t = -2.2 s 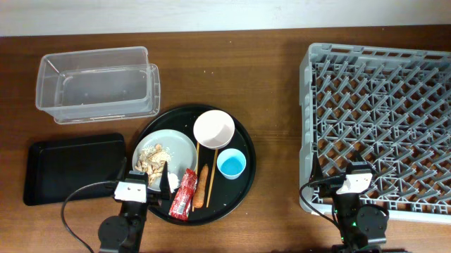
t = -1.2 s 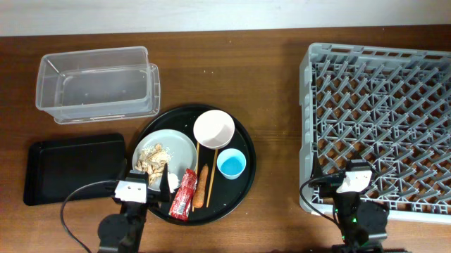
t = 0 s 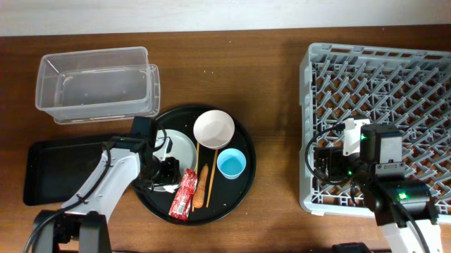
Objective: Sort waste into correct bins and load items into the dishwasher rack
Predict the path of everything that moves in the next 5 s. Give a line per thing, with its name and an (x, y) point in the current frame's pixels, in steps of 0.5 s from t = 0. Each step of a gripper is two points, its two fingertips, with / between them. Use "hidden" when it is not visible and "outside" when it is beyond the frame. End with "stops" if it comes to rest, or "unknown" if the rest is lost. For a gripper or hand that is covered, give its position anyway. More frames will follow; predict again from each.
crumpled white tissue: (171, 183) hidden hidden (131, 93) (131, 93) (131, 93) hidden (131, 93) stops
red wrapper: (183, 195) (183, 195) (183, 195) (183, 195) (183, 195) (183, 196) (165, 138) (143, 91) (139, 83) stops
blue cup: (231, 164) (231, 164) (231, 164) (231, 164) (231, 164) (231, 164) (231, 164) (231, 164) (231, 164) (235, 150) (250, 135)
robot's left gripper: (162, 183)/(181, 181) (169, 180)/(172, 180) (119, 82)/(122, 81) (145, 128)/(165, 124) (180, 172)/(203, 177) (182, 179)/(200, 184) (182, 147)/(182, 147) (106, 62)/(127, 60) (190, 127)/(214, 134) (216, 165)/(216, 165) (242, 125)/(242, 125)
robot's right gripper: (315, 154)/(353, 152) (315, 154)/(353, 152) (315, 154)/(353, 152) (315, 153)/(353, 152) (315, 153)/(353, 152) (315, 153)/(353, 152) (315, 153)/(353, 152) (315, 153)/(353, 152) (316, 153)/(353, 152) (316, 154)/(353, 153) (282, 149)/(299, 140)

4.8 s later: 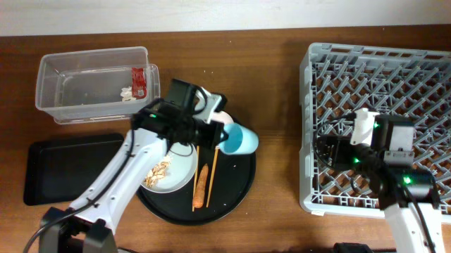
blue cup: (238, 139) (268, 129) (280, 130) (298, 128) (315, 126) (343, 135) (390, 161) (409, 172) stops
pale pink bowl: (214, 129) (214, 129) (214, 129) (214, 129) (214, 129) (214, 129) (214, 129) (214, 129) (214, 129) (217, 128) (223, 126)
robot's left gripper: (227, 139)/(227, 139) (258, 125)/(258, 125) (270, 127)/(270, 127) (271, 126)/(271, 126) (188, 125)/(216, 121) (142, 134)/(177, 130) (140, 136)/(176, 131) (140, 136)/(176, 132) (131, 141)/(166, 134) (114, 148)/(150, 137) (115, 148)/(150, 136)
robot's right gripper: (317, 143)/(352, 147) (280, 147)/(285, 127) (284, 147)/(283, 126) (284, 144)/(283, 128) (288, 138)/(299, 133) (359, 139)/(378, 147) (413, 164)/(428, 182) (396, 147)/(417, 178) (271, 109)/(300, 110) (225, 128)/(241, 129) (243, 127)/(243, 127)

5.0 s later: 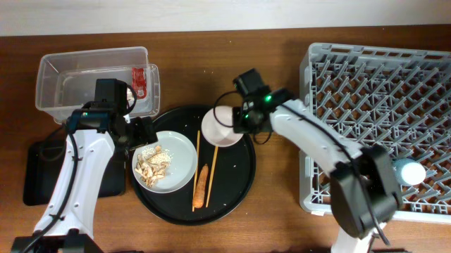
pale pink bowl: (223, 126) (409, 67) (448, 64) (436, 88) (417, 95) (399, 105) (399, 105) (399, 105) (399, 105) (399, 105) hidden
wooden chopstick: (214, 167) (214, 167) (214, 167) (214, 167) (214, 167) (214, 167) (214, 167) (226, 158) (258, 135) (318, 150) (318, 160)
robot's left gripper: (115, 148)/(150, 136) (115, 148)/(150, 136) (117, 148)/(151, 136) (117, 148)/(152, 136) (119, 148)/(154, 136) (118, 153)/(153, 142) (112, 157)/(148, 145) (112, 157)/(148, 145) (112, 157)/(148, 145) (112, 157)/(148, 145) (130, 155)/(165, 146)
robot's right gripper: (243, 127)/(243, 127) (410, 79)/(410, 79) outside (430, 99)/(430, 99) (389, 116)/(415, 123) (247, 121)/(277, 122) (210, 152)/(233, 152) (219, 157)/(224, 158) (253, 118)/(253, 118) (320, 130)/(324, 131) (312, 120)/(328, 124)

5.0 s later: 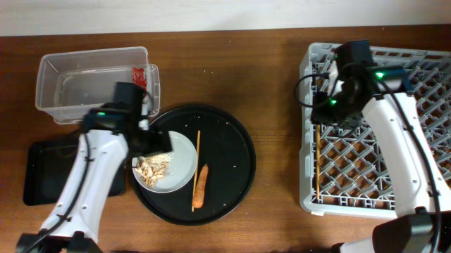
carrot: (201, 186) (201, 186) (206, 187) (210, 188) (188, 172) (117, 150) (62, 168) (71, 176) stops
robot's left gripper: (130, 155)/(165, 146) (190, 180)/(223, 190) (200, 188)/(229, 198) (208, 188)/(224, 193) (208, 177)/(214, 179) (84, 146)/(90, 142) (66, 174)/(71, 169) (59, 160)/(80, 140) (84, 157)/(111, 140) stops
robot's right gripper: (312, 120)/(328, 124) (339, 125)/(356, 131) (339, 126)/(356, 132) (339, 127)/(356, 132) (339, 128)/(356, 133) (339, 128)/(356, 133) (339, 128)/(356, 134) (306, 125)/(324, 127) (198, 182)/(220, 176) (193, 193)/(214, 189) (206, 190)/(206, 190)

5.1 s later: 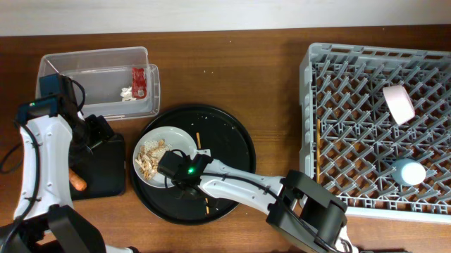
wooden chopstick: (203, 173) (282, 141) (325, 132) (317, 157) stops
carrot: (71, 176) (71, 176) (71, 176) (71, 176) (71, 176) (71, 176) (71, 176) (71, 176) hidden (78, 167) (78, 167)
light grey plate: (165, 157) (165, 157) (165, 157) (165, 157) (165, 157) (163, 159) (148, 160) (116, 157) (102, 149) (99, 138) (142, 146)
pile of food scraps: (153, 160) (153, 160) (153, 160) (153, 160) (153, 160) hidden hidden (107, 164) (103, 163) (108, 160) (109, 160)
robot's left gripper: (84, 157)/(111, 140) (84, 158)/(111, 140) (105, 151)/(133, 137) (130, 146)/(160, 138) (186, 153)/(214, 156) (192, 170)/(197, 170) (191, 161)/(191, 161) (150, 148)/(150, 148) (125, 133)/(125, 133) (96, 124)/(96, 124) (152, 129)/(152, 129)
robot's right gripper: (206, 190)/(206, 190) (271, 144)/(271, 144) (322, 146)/(323, 146) (318, 138)/(330, 140) (340, 138)/(352, 141) (339, 139)/(351, 142) (339, 140)/(351, 143) stops

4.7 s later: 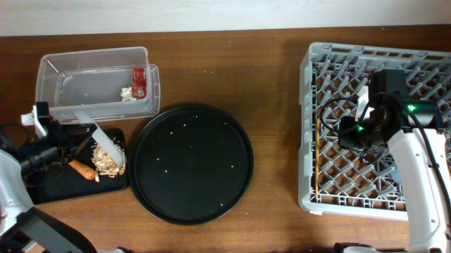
light grey plate: (99, 138) (171, 151) (200, 157) (207, 158) (233, 151) hidden hidden hidden (346, 90) stops
round black tray: (191, 164) (191, 164) (191, 164) (197, 166) (219, 157) stops
robot's left gripper: (96, 126)/(96, 126) (208, 149)/(208, 149) (125, 133)/(153, 129) (99, 141)/(129, 131) (99, 141)/(129, 131) (99, 141)/(129, 131) (99, 141)/(129, 130) (117, 123)/(155, 118) (115, 162)/(155, 160) stops
robot's right gripper: (339, 143)/(351, 146) (339, 143)/(351, 146) (274, 137)/(293, 134) (232, 163)/(234, 163) (263, 150)/(263, 150) (420, 86)/(420, 86) (372, 97)/(374, 97) (335, 111)/(369, 120) (329, 169)/(367, 173) (322, 167)/(361, 164) (318, 154)/(354, 153)

